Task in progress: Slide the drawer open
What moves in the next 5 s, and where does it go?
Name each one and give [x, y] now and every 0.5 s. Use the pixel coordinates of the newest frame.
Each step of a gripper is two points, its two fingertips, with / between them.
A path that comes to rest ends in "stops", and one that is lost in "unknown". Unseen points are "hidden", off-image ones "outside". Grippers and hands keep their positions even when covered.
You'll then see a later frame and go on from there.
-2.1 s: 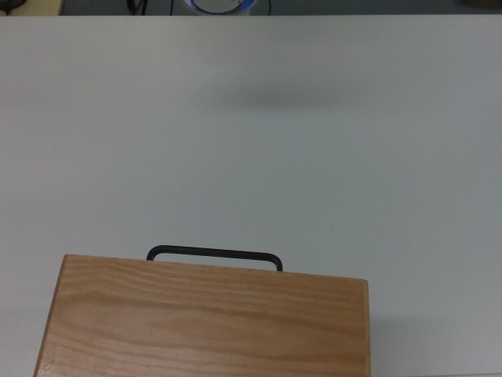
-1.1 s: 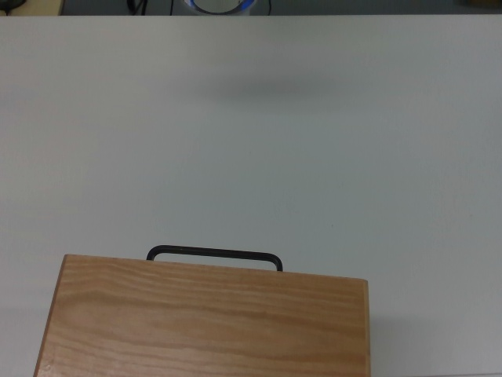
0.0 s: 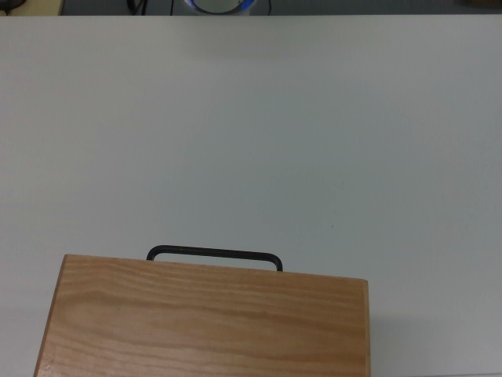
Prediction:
wooden drawer with black handle: [209, 364] [209, 364] [209, 364] [209, 364] [209, 364] [209, 364] [209, 363] [209, 361] [211, 342] [215, 302] [218, 269]
gripper: outside outside [162, 57]/[163, 81] [186, 144]/[189, 167] [201, 208]/[205, 233] [200, 229]/[204, 255] [200, 244]/[204, 258] [201, 250]/[203, 255] [204, 227]/[206, 234] [207, 194]/[210, 202] [209, 163]/[212, 171]

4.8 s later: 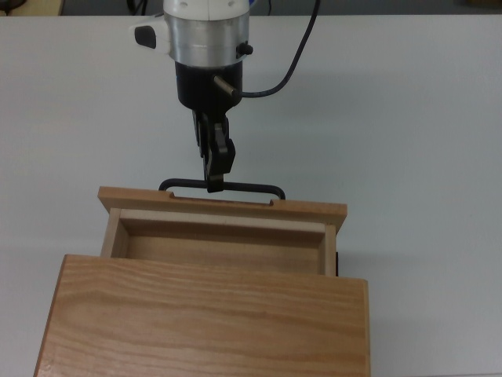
wooden drawer with black handle: [217, 287] [220, 251] [224, 213] [225, 206] stops
gripper: [208, 181]/[211, 188] [210, 150]/[212, 158] [207, 118]/[210, 127] [202, 100]/[204, 109] [198, 83]/[201, 92] [178, 46]/[205, 74] [158, 7]/[221, 31] [155, 16]/[223, 22] [137, 36]/[202, 38] [130, 37]/[196, 37] [130, 22]/[196, 25]

